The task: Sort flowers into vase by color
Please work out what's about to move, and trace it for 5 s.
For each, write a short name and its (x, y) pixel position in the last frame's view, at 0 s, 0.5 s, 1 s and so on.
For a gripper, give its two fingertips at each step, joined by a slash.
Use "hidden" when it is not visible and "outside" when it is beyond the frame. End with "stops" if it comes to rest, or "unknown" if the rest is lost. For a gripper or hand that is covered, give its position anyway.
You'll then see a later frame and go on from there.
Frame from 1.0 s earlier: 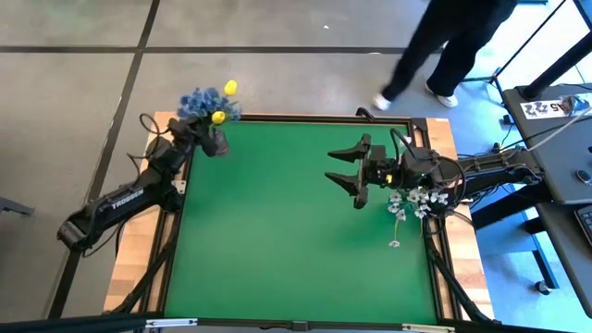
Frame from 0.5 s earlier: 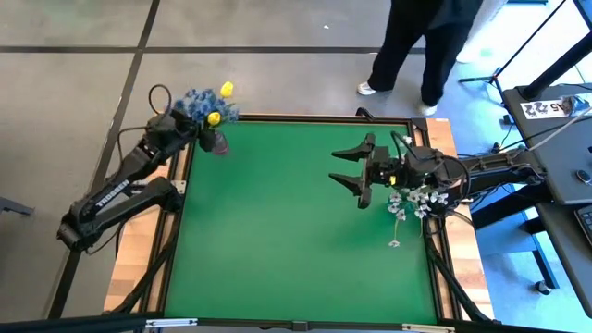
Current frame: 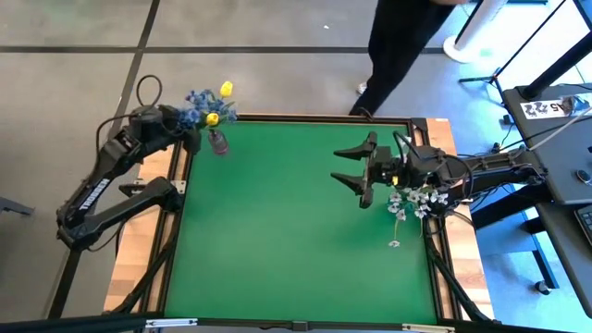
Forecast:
robot's left gripper: (193, 119)/(203, 124) (181, 131)/(189, 138) (185, 113)/(191, 120) (204, 132)/(200, 143) (238, 150)/(233, 162) (234, 207)/(223, 221) (226, 221)/(214, 233) (220, 216)/(209, 227) (213, 212)/(201, 223) (218, 217)/(207, 227) (233, 197)/(229, 209)
robot's right gripper: (331, 173)/(334, 152) (331, 173)/(334, 153) (362, 155)/(361, 134) (434, 183)/(410, 165) (405, 179)/(396, 170) (452, 212)/(452, 211) (517, 187)/(515, 186) (501, 216)/(499, 215) (510, 238)/(508, 238) (437, 270)/(435, 269) (418, 265)/(417, 264)

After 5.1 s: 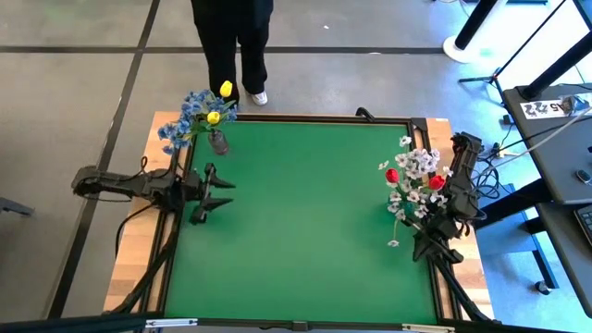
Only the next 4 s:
white blossom sprig: (402, 208) (392, 191) (398, 201) stops
robot's left gripper: (235, 190)/(232, 203) (236, 178)/(235, 190) stops
robot's right gripper: (416, 263)/(415, 262) (393, 242)/(393, 240) (396, 251)/(395, 250) stops

